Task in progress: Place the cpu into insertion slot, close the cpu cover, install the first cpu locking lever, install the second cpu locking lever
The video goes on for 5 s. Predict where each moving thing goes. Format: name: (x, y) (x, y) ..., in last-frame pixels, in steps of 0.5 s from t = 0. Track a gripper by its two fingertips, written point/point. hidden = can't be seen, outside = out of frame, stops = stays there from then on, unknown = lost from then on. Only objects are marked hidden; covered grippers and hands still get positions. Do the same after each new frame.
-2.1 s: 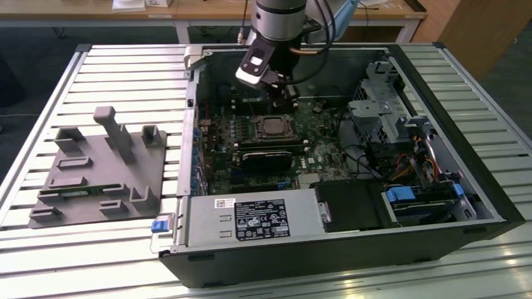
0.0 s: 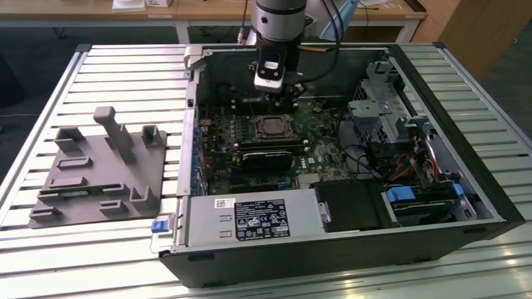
gripper: (274, 115)/(274, 115) (274, 115)/(274, 114) (274, 114)/(273, 114) (274, 114)/(273, 114) (273, 114)/(273, 114) (273, 114)/(273, 114) (273, 114)/(273, 114) (273, 114)/(272, 114) (272, 114)/(272, 114) (265, 115)/(264, 115) (260, 115)/(259, 115)

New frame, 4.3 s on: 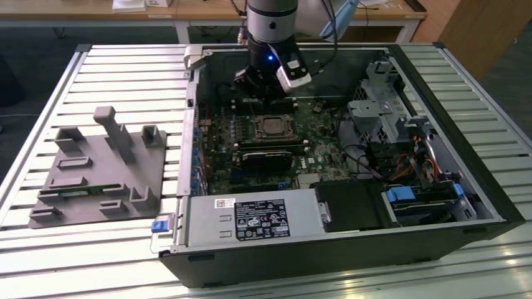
gripper: (267, 115)/(267, 115) (262, 115)/(262, 115) (257, 115)/(256, 115) (252, 115)/(252, 115) (249, 115)/(249, 115) (247, 114)/(247, 114) (246, 112)/(245, 112) (244, 110)/(244, 110) (243, 109)/(243, 109) (242, 105)/(242, 105) (246, 104)/(246, 104)

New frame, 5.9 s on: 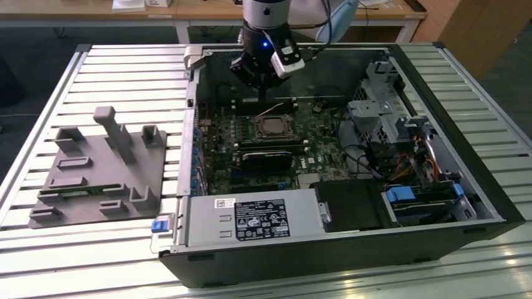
gripper: (262, 103)/(262, 103) (262, 102)/(262, 102) (262, 104)/(262, 104) (263, 105)/(263, 105) (267, 106)/(267, 106) (270, 107)/(270, 107) (270, 108)/(270, 108) (272, 108)/(271, 108) (273, 109)/(273, 109) stops

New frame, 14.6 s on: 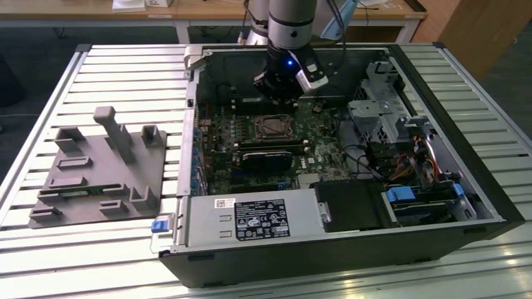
gripper: (280, 114)/(280, 114) (280, 116)/(280, 116) (281, 118)/(280, 118) (281, 115)/(281, 115) (282, 108)/(282, 108) (282, 108)/(282, 108) (283, 112)/(283, 112) (282, 114)/(281, 114) (282, 118)/(282, 118) (283, 122)/(282, 122) (283, 127)/(283, 127)

